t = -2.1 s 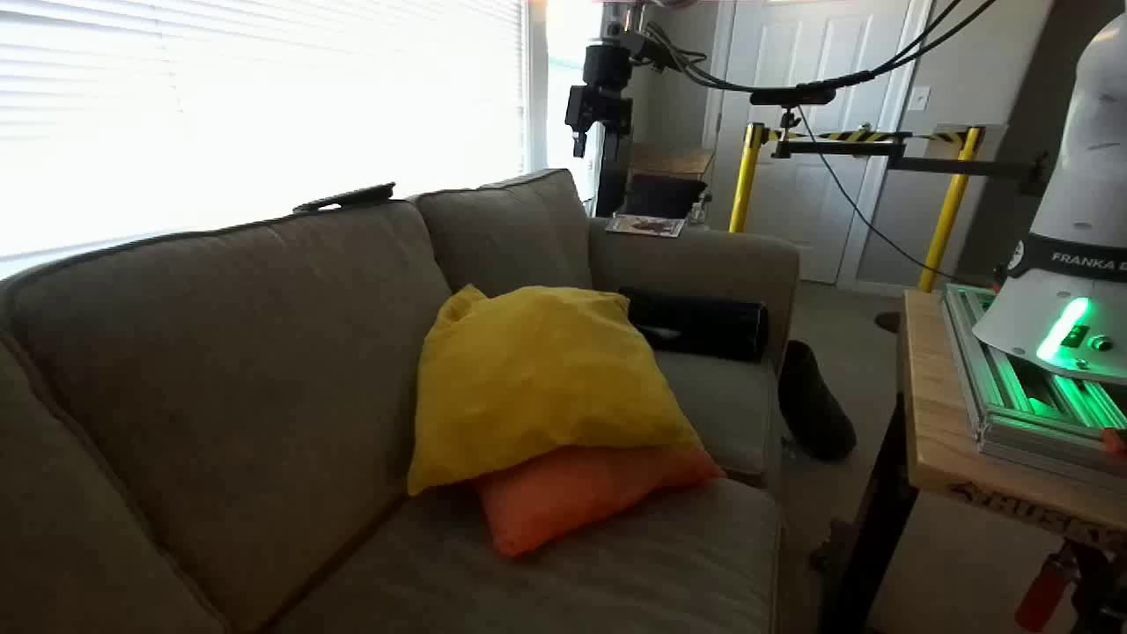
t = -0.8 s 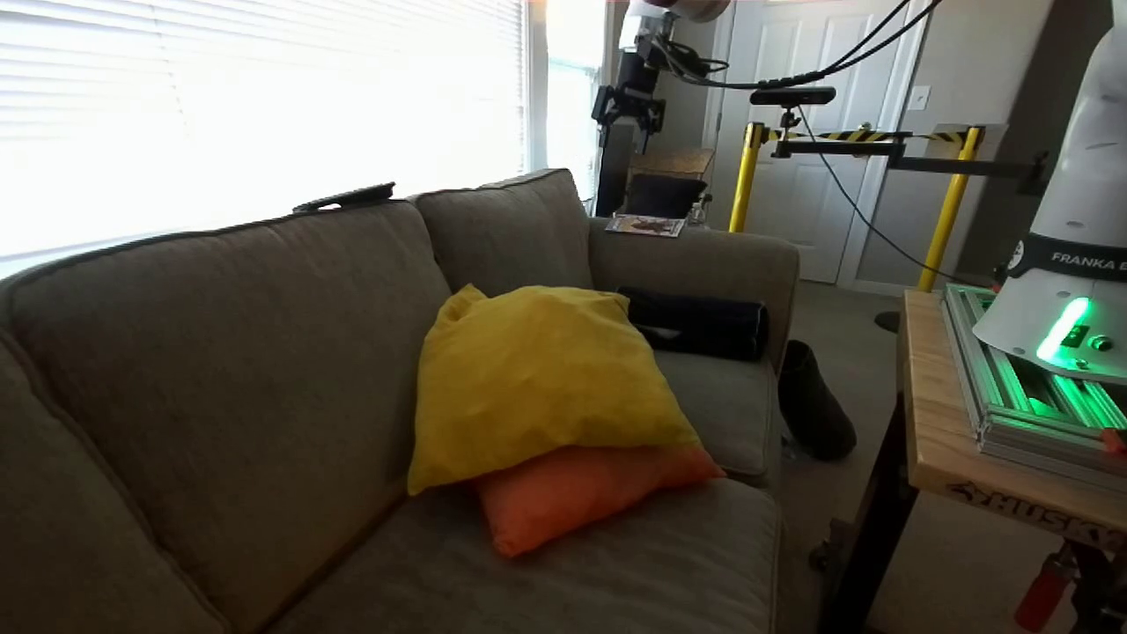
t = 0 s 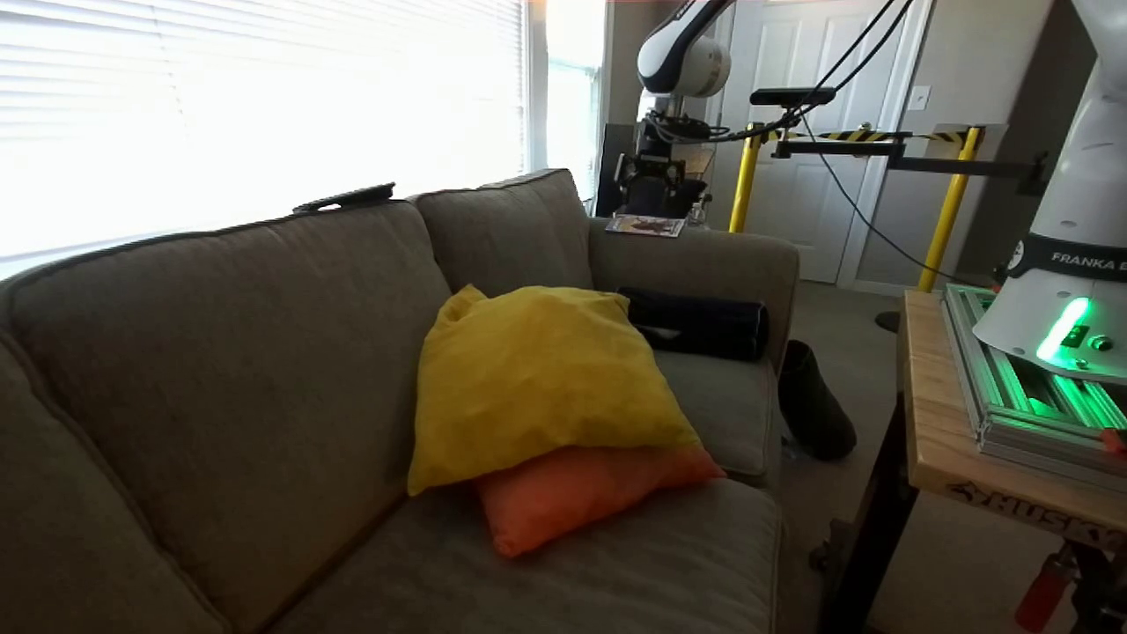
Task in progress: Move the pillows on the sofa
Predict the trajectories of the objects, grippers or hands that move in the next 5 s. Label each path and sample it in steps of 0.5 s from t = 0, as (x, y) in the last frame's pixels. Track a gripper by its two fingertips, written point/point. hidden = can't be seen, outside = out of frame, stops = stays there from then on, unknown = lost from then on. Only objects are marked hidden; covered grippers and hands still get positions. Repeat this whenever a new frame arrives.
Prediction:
gripper: (665, 206)/(629, 204) (690, 237)/(654, 239) (691, 241)/(655, 243) (694, 272)/(663, 280) (691, 283)/(661, 291) (687, 283)/(662, 295) (686, 294)/(668, 305) (684, 280)/(672, 296) (688, 294)/(676, 310) (686, 300)/(676, 311) (680, 304)/(677, 307)

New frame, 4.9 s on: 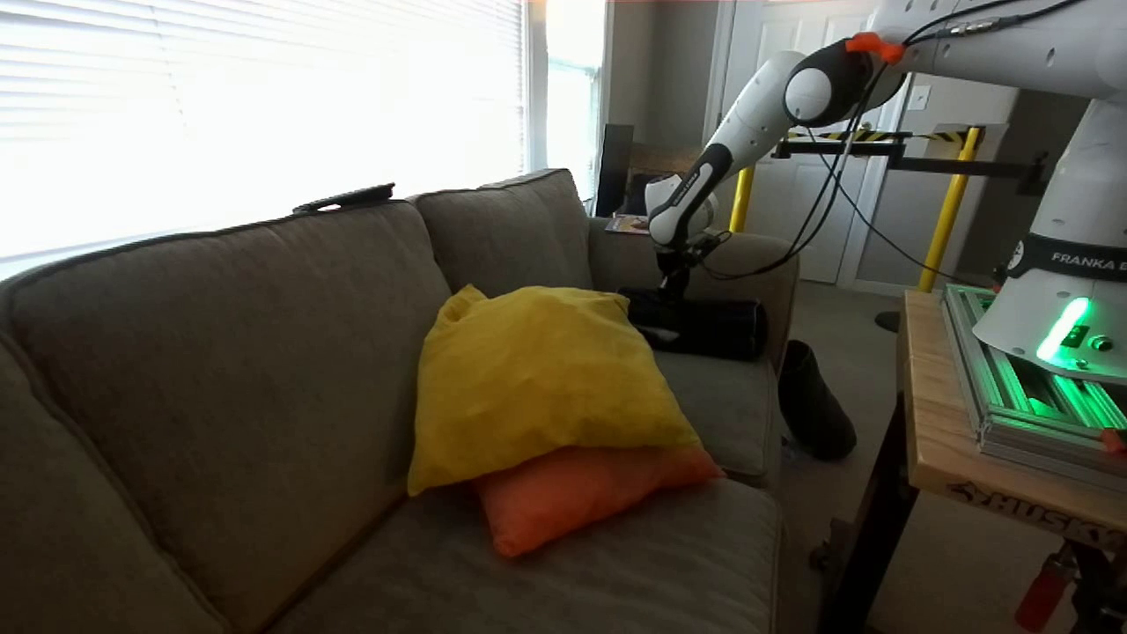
black bolster pillow: (688, 324) (692, 317) (692, 302) (674, 293) (650, 294) (639, 296) (627, 299) (612, 307) (598, 314) stops
gripper: (682, 304)/(677, 309) (682, 297)/(682, 299) (690, 281)/(690, 282) (672, 272)/(673, 274) (655, 271)/(657, 273) (653, 272)/(655, 274) (640, 274)/(642, 276) (614, 283)/(616, 284) (607, 289)/(609, 291) (599, 294)/(604, 298) (603, 270)/(622, 281)

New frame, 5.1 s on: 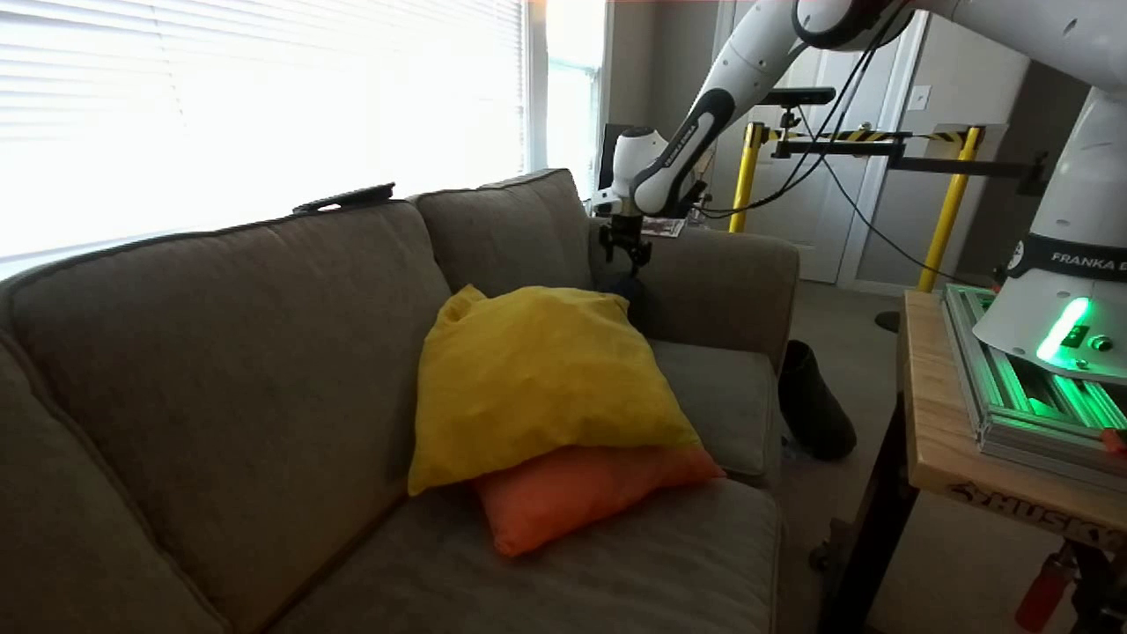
yellow pillow: (537, 379) (537, 379) (537, 379) (537, 379) (537, 379) (537, 379) (536, 379) (542, 371) (568, 351) (602, 334) (653, 321)
gripper: (610, 263)/(633, 275) (643, 256)/(672, 264) (655, 251)/(683, 259) (655, 266)/(680, 273) (633, 286)/(652, 287) (597, 301)/(613, 309) (594, 323)/(603, 331) (602, 324)/(604, 326) (626, 303)/(628, 304) (672, 275)/(673, 276) (716, 256)/(717, 256)

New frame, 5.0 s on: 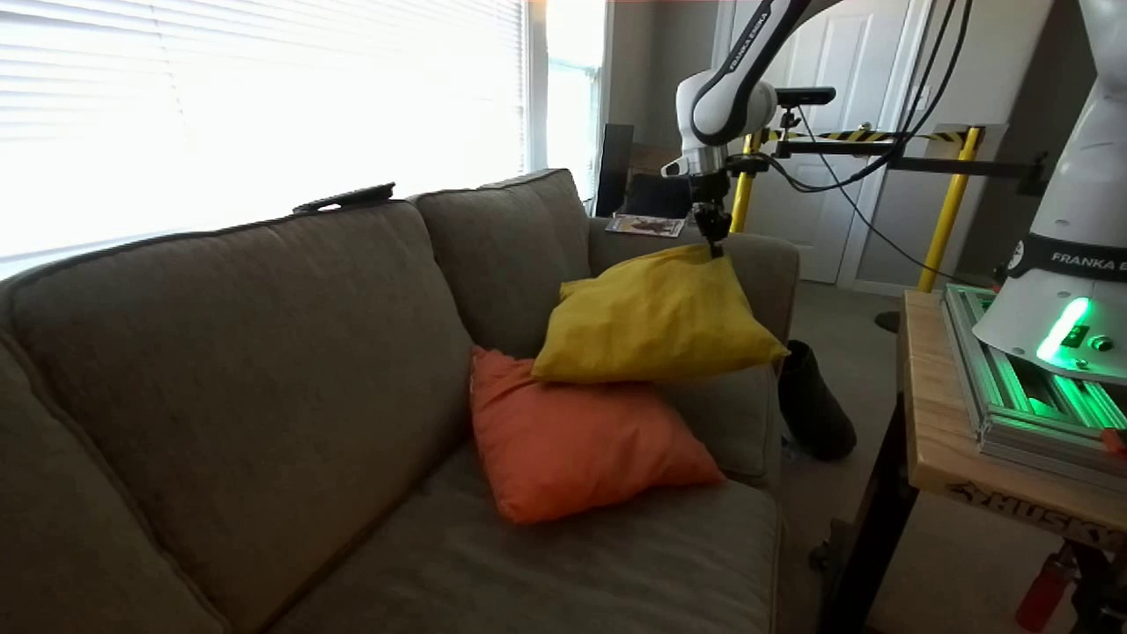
yellow pillow: (653, 321) (674, 320) (689, 321) (701, 329) (699, 330) (697, 331) (693, 329) (692, 330) (692, 334) stops
gripper: (716, 256)/(717, 256) (722, 260)/(724, 261) (725, 252)/(727, 253) (720, 255)/(721, 256) (711, 259)/(712, 259) (708, 259)/(710, 260) (699, 257)/(701, 257) (690, 259)/(692, 259) (679, 253)/(697, 256) (667, 281)/(702, 279) (672, 291)/(702, 288)

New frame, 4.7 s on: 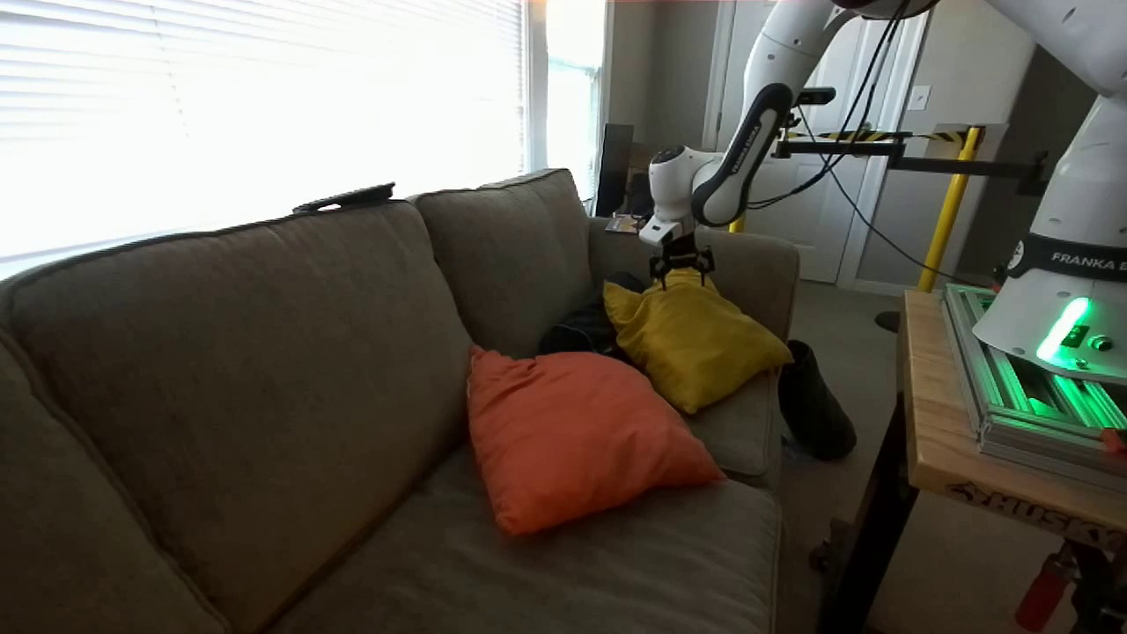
gripper: (667, 288)/(702, 284) (676, 297)/(698, 295) (686, 298)/(689, 298) (702, 277)/(704, 276) (706, 268)/(707, 267) (708, 268)/(709, 266) (713, 253)/(714, 252) stops

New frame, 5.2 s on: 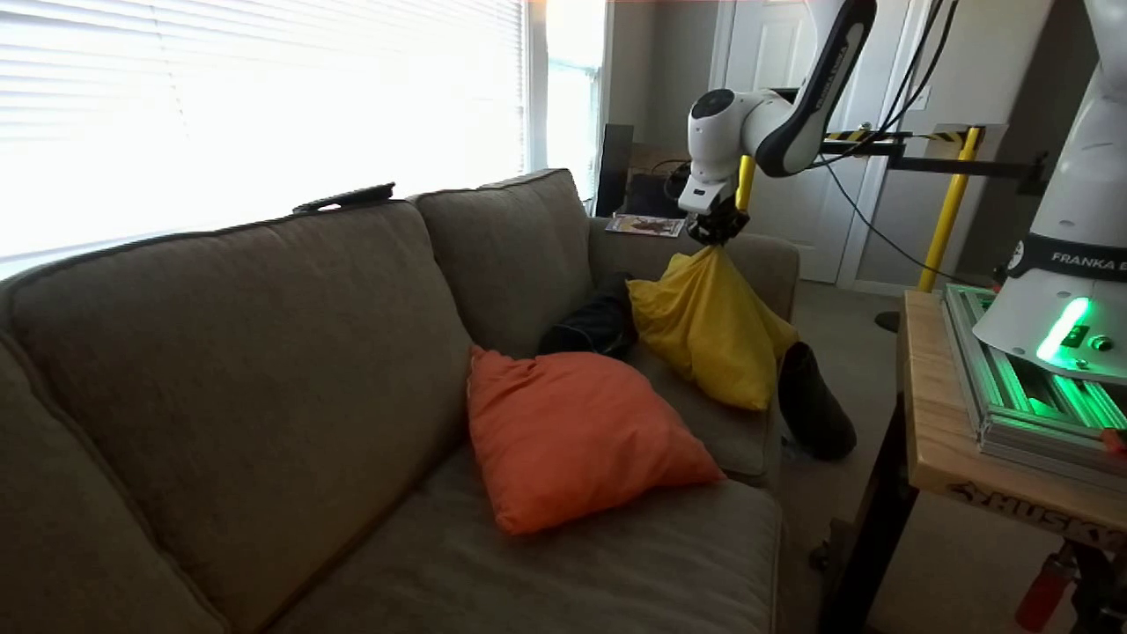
yellow pillow: (711, 328) (710, 338) (709, 348) (708, 358) stops
gripper: (717, 252)/(719, 252) (710, 257)/(716, 256) (687, 256)/(714, 251) (685, 253)/(723, 250) (694, 263)/(732, 260) (677, 305)/(719, 297) (635, 344)/(673, 342) (591, 344)/(617, 353) (580, 355)/(597, 374) (595, 368)/(606, 380) (609, 370)/(611, 372)

